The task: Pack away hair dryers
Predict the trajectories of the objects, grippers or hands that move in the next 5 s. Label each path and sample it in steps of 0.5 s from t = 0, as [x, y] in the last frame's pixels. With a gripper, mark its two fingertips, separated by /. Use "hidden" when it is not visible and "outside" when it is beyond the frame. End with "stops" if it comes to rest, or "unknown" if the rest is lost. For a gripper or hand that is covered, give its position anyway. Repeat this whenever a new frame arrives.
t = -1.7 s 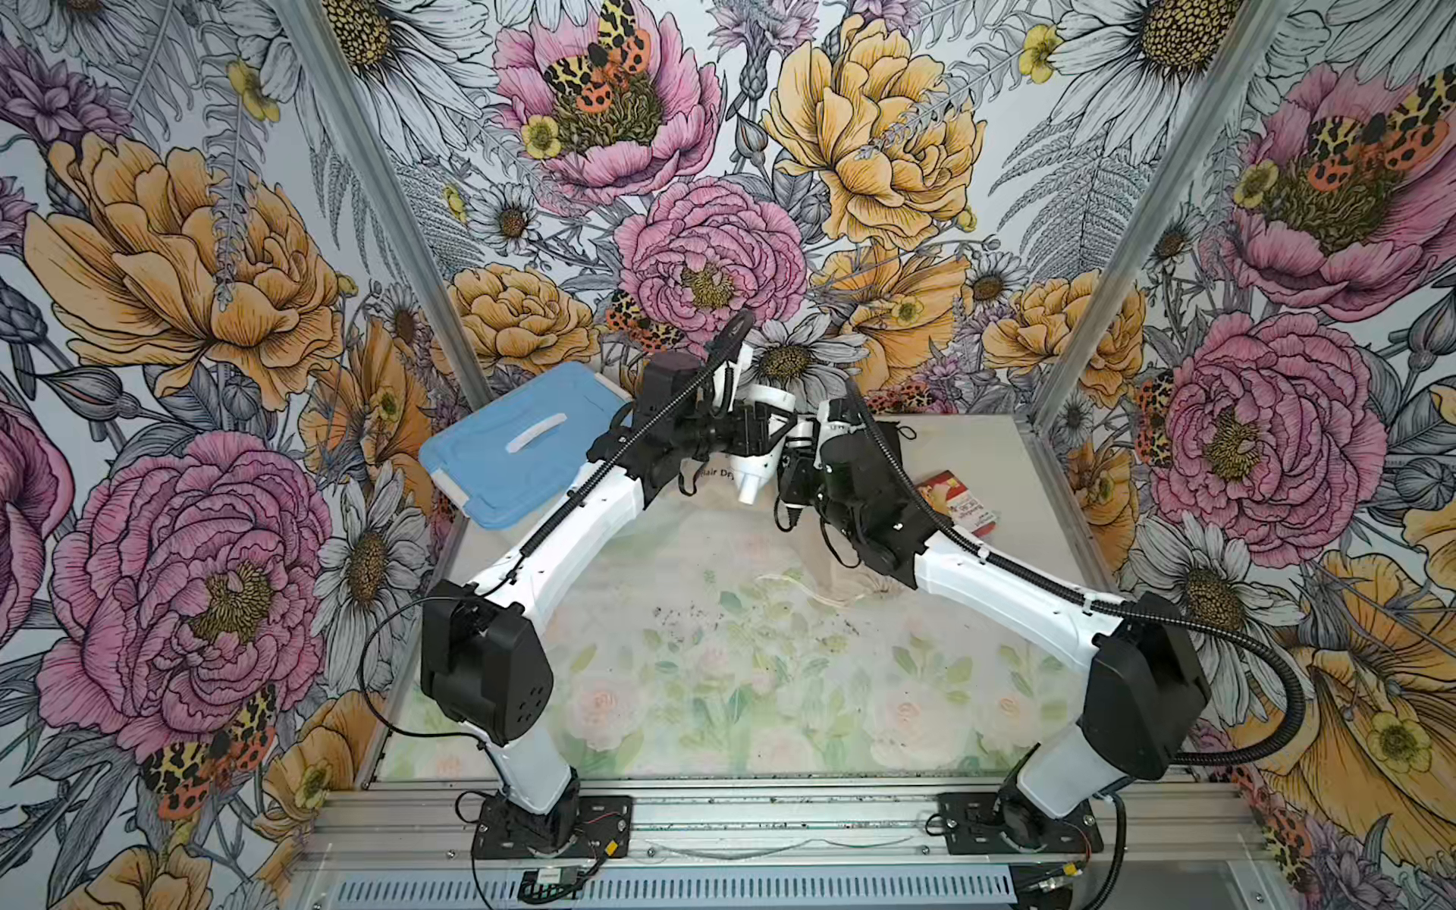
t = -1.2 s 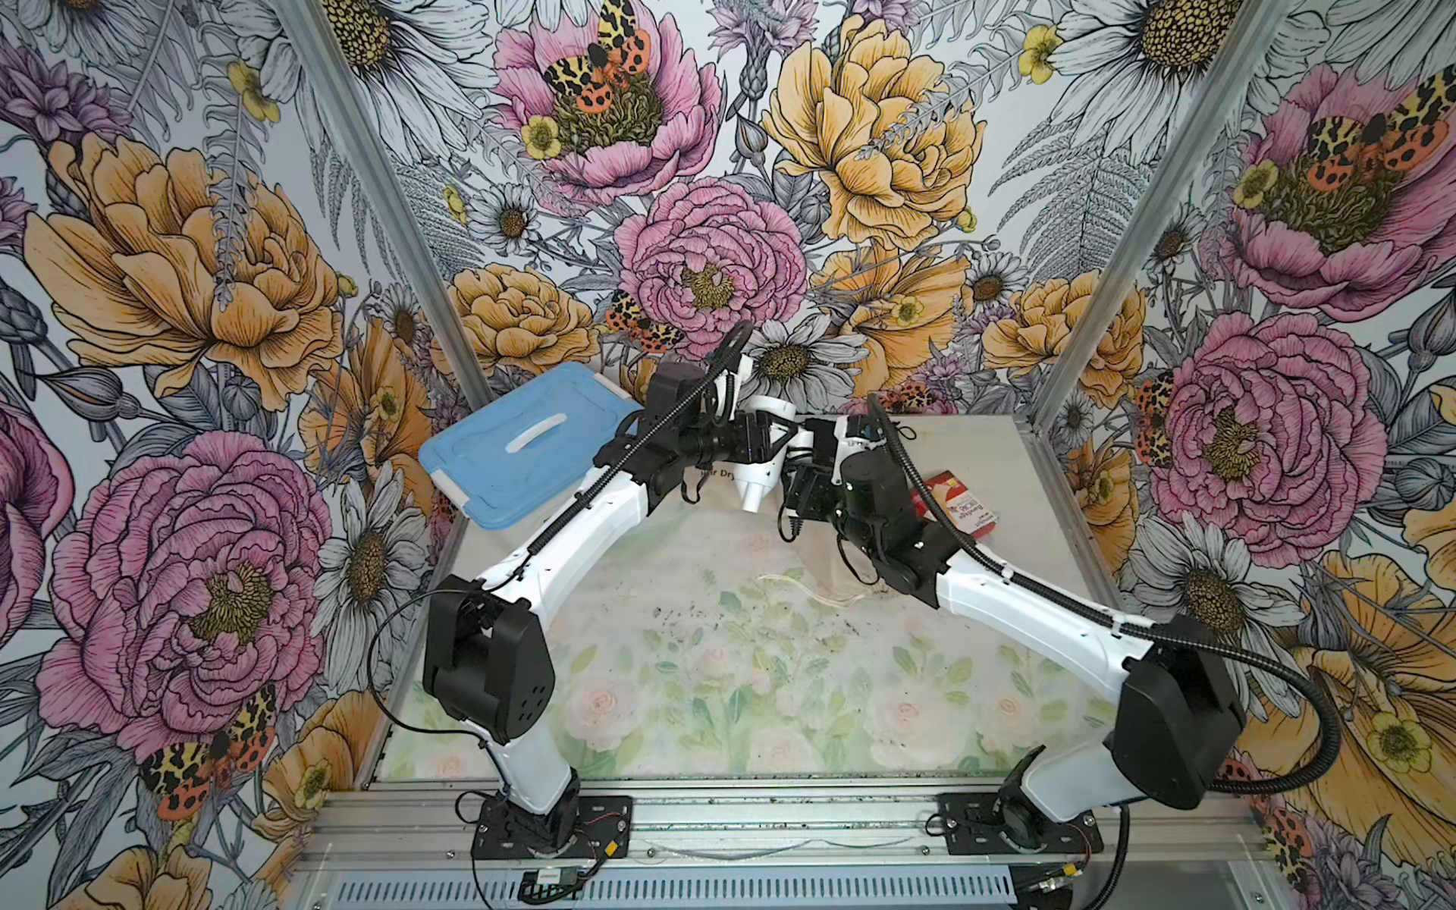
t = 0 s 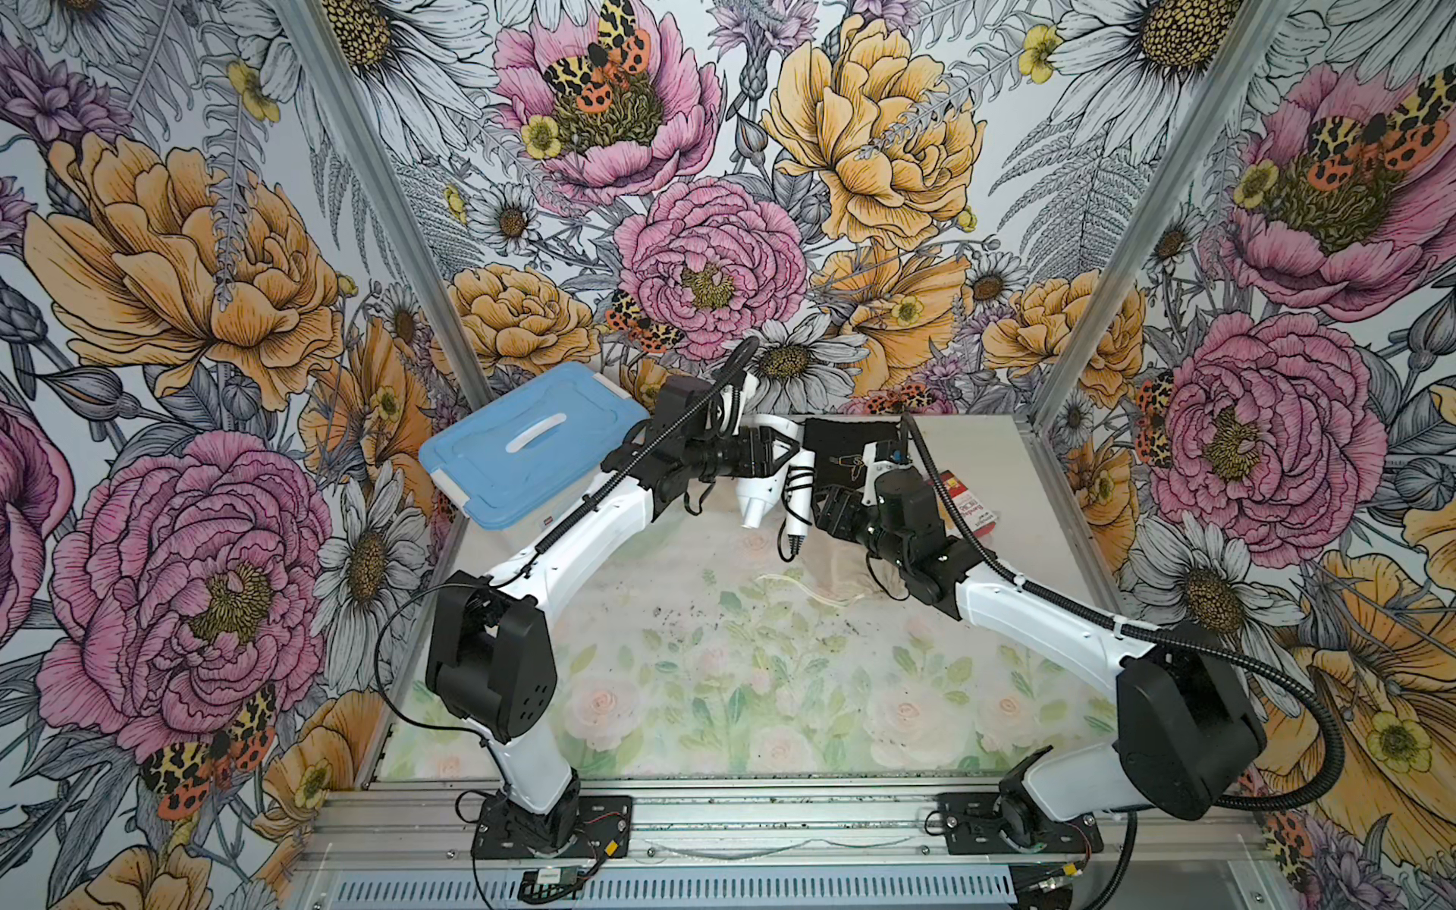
white hair dryer: [776, 471] [769, 469] [767, 469] [777, 456] [797, 439] [810, 432] [810, 429] [822, 438] [892, 458] [931, 482] [937, 493]
left gripper: [798, 441]/[787, 464] [790, 438]/[778, 461] [788, 434]/[777, 458] [796, 420]/[786, 444] [812, 402]/[802, 425] [824, 395]/[812, 418] [823, 393]/[812, 416] [815, 404]/[804, 426] [797, 409]/[788, 429] [814, 458]/[803, 476] [827, 483]/[803, 499]
right gripper: [810, 512]/[824, 494] [801, 515]/[815, 495] [793, 520]/[808, 500] [809, 512]/[827, 487] [825, 490]/[847, 464] [822, 474]/[843, 454] [824, 467]/[840, 451] [837, 476]/[853, 461] [904, 489]/[922, 481] [938, 509]/[956, 502] [946, 522]/[964, 516]

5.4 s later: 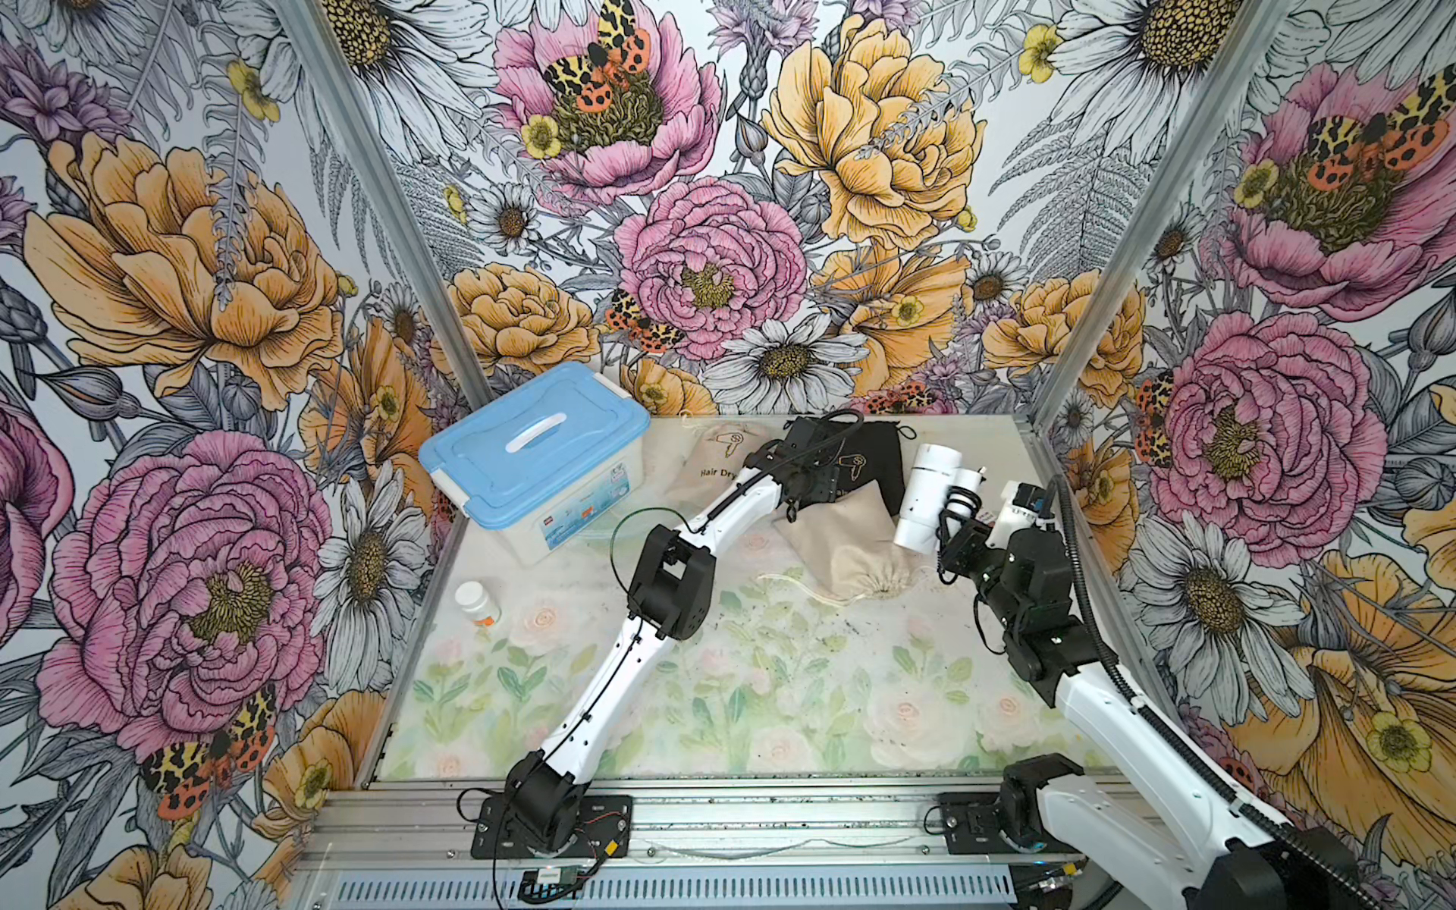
black drawstring bag: [851, 462] [849, 462] [807, 434] [770, 441] [738, 528] [721, 590] [717, 591] [711, 589] [731, 578] [757, 575] [747, 605]
left gripper: [830, 491]/[803, 507] [819, 489]/[805, 498] [780, 434]/[770, 445] [732, 425]/[723, 435] [696, 504]/[688, 513] [699, 555]/[691, 563] [713, 545]/[704, 552] [707, 541]/[698, 546] [715, 530]/[708, 538] [732, 525]/[726, 535] [737, 549]/[727, 556]

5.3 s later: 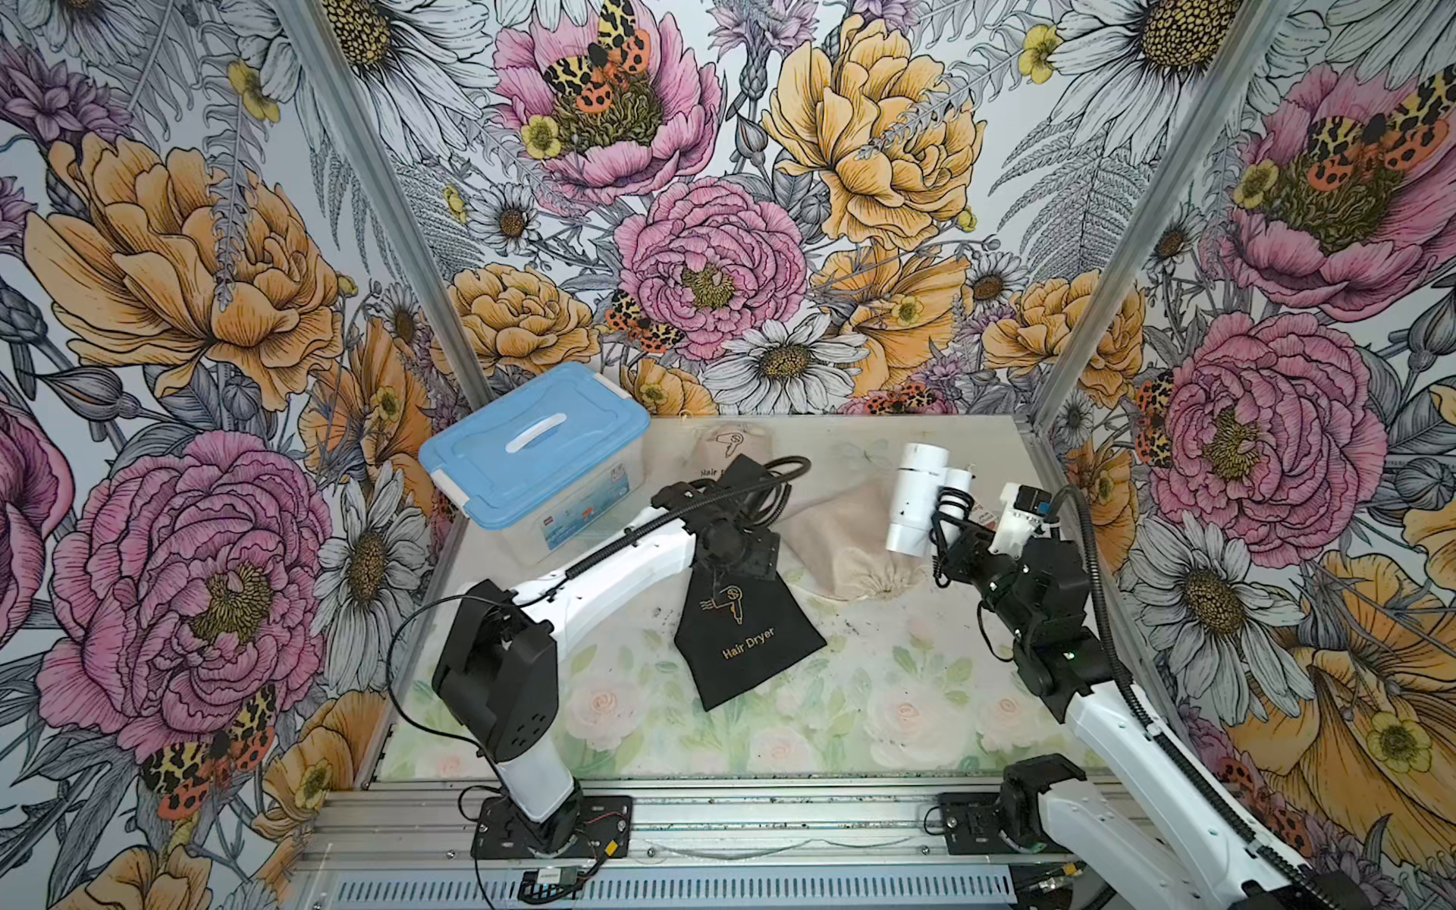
white hair dryer: [928, 500] [935, 500] [942, 500] [949, 500] [960, 503] [971, 506] [969, 507] [968, 512] [967, 514] [967, 514] [943, 520]
black drawstring bag: [742, 621] [745, 622] [748, 623] [751, 623] [747, 626] [743, 629] [742, 630] [742, 630] [737, 629] [727, 627] [712, 620]
left gripper: [739, 562]/[728, 566] [761, 591]/[749, 597] [782, 621]/[770, 627] [803, 651]/[792, 657] [750, 617]/[739, 630] [697, 582]/[685, 602] [687, 535]/[660, 548] [794, 595]/[765, 610] [808, 621]/[788, 636] [787, 629]/[773, 638] [738, 620]/[727, 626]
right gripper: [940, 535]/[958, 528] [947, 535]/[965, 529] [955, 536]/[973, 529] [962, 537]/[980, 530] [972, 540]/[990, 533] [981, 543]/[1000, 536] [980, 544]/[999, 537] [979, 546]/[997, 539] [978, 548]/[996, 541] [978, 548]/[996, 541] [957, 555]/[975, 547]

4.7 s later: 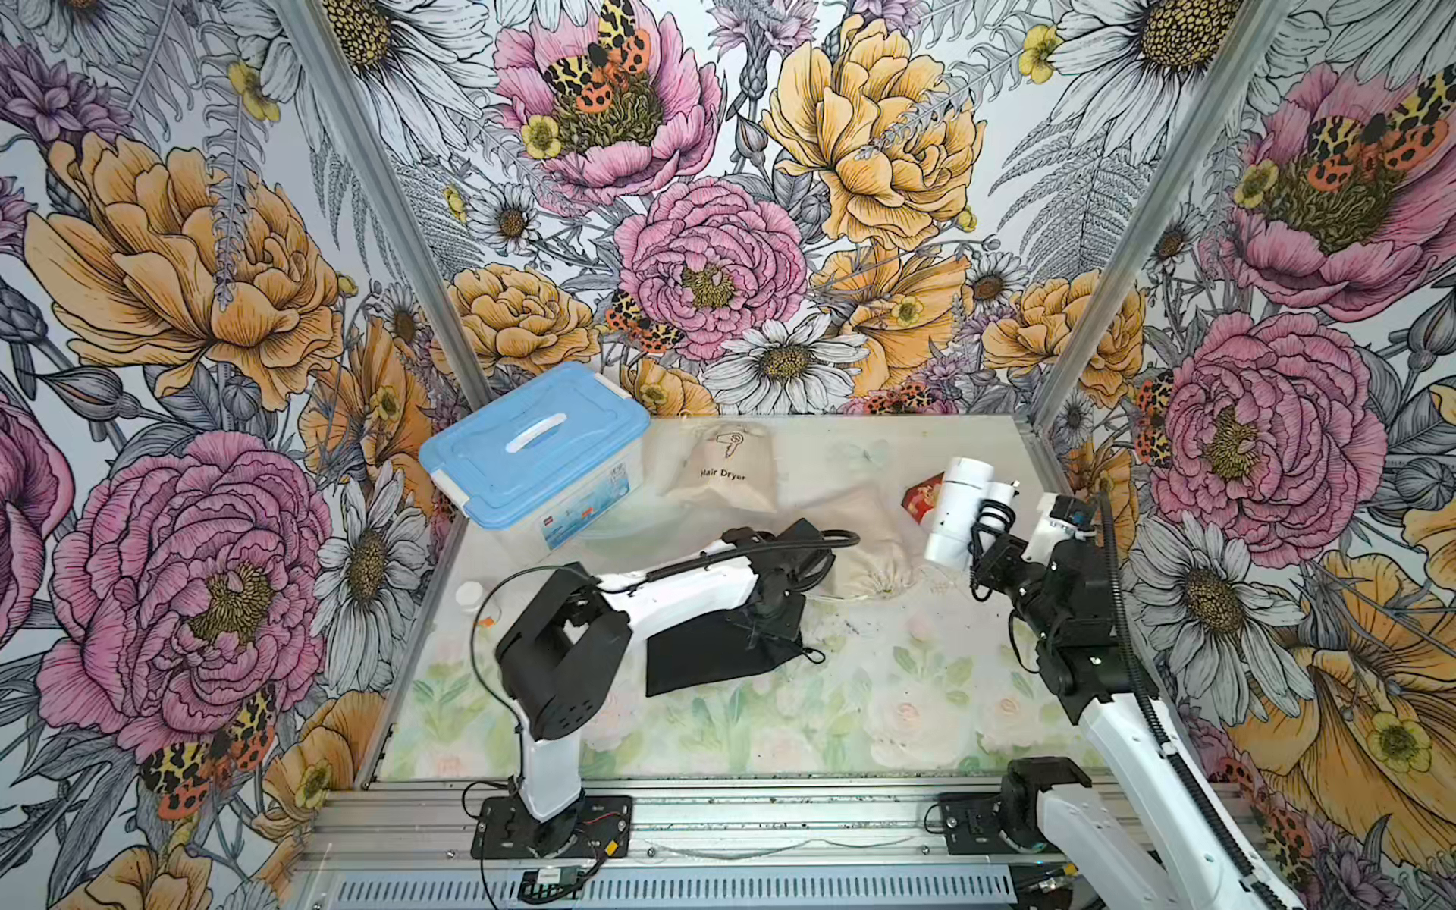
white hair dryer: [967, 514] [927, 524] [902, 526] [880, 528] [841, 562] [798, 606] [773, 610] [755, 607] [746, 606] [740, 609] [737, 619]
black drawstring bag: [723, 626] [705, 616] [704, 594] [709, 569] [703, 560] [696, 554] [693, 550] stops
left gripper: [778, 632]/[767, 639] [712, 612]/[700, 617] [707, 597]/[695, 602] [717, 585]/[705, 589] [713, 578]/[701, 583] [705, 572]/[693, 579] [708, 571]/[697, 578] [712, 571]/[701, 578] [706, 562]/[695, 568] [713, 551]/[701, 557] [722, 545]/[710, 551]
right gripper: [978, 548]/[996, 541] [942, 560]/[960, 551] [920, 565]/[938, 555] [900, 568]/[918, 557] [864, 592]/[876, 577] [825, 622]/[829, 602] [800, 624]/[803, 603] [783, 619]/[785, 598] [773, 617]/[775, 596] [769, 618]/[772, 598] [767, 628]/[769, 607]

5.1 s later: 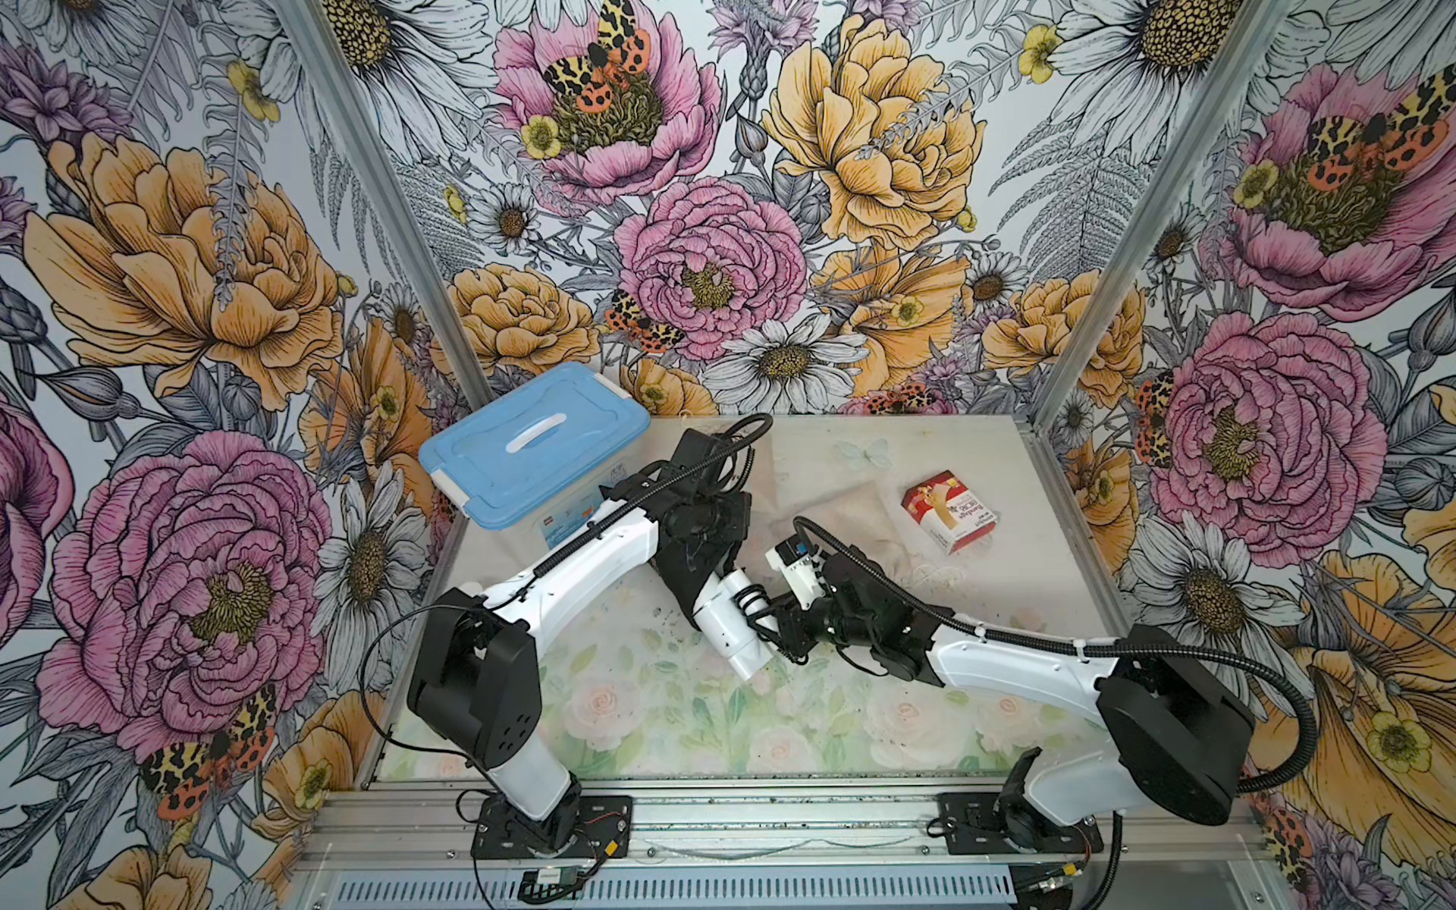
left gripper: [723, 544]/[712, 551] [716, 533]/[705, 540] [717, 526]/[706, 533] [721, 527]/[710, 534] [700, 546]/[689, 552] [679, 564]/[668, 571] [685, 581]/[673, 588] [703, 587]/[692, 594] [704, 584]/[693, 591] [710, 573]/[698, 580] [721, 560]/[710, 566]

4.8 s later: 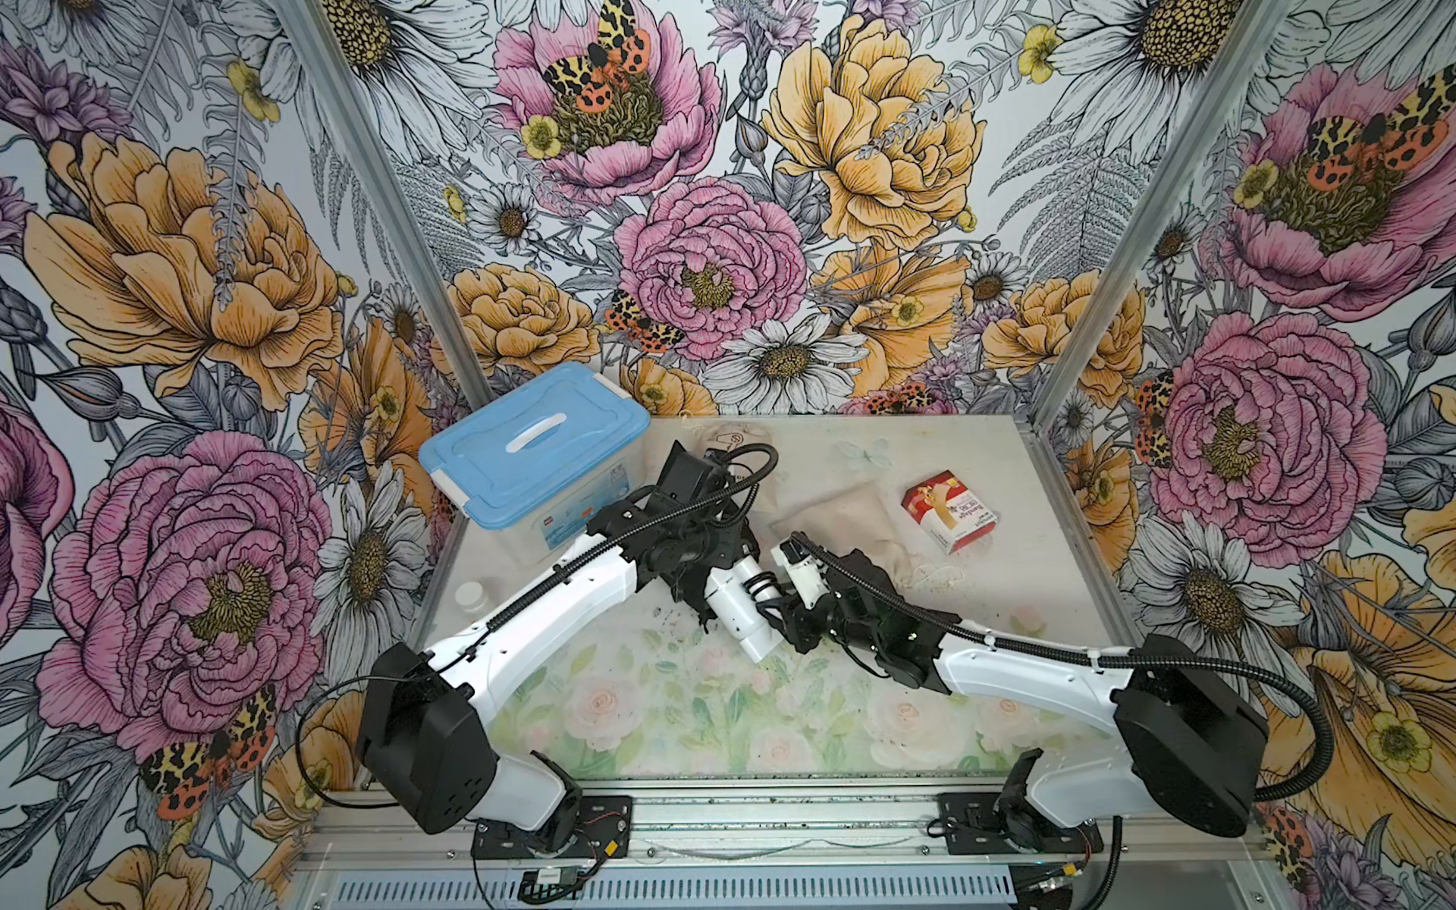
white hair dryer: [744, 605] [748, 602] [755, 584] [762, 571] [763, 556] [764, 541] stops
black drawstring bag: [701, 530] [717, 526] [728, 511] [726, 514] [731, 514] [735, 514] [732, 517] [737, 520] [749, 526] stops
left gripper: [714, 564]/[703, 571] [727, 554]/[716, 561] [723, 554]/[711, 561] [720, 568]/[709, 575] [727, 577]/[717, 585] [735, 587]/[726, 596] [735, 595]/[726, 604] [740, 580]/[731, 589] [749, 561]/[740, 570] [744, 576]/[735, 586] [744, 591]/[735, 601]
right gripper: [771, 617]/[773, 596] [773, 612]/[775, 592] [780, 594]/[782, 573] [787, 582]/[790, 562] [790, 565]/[793, 545] [792, 548]/[796, 528] [786, 545]/[790, 524] [786, 547]/[790, 527] [795, 556]/[797, 535] [796, 554]/[798, 533] [794, 544]/[798, 523]

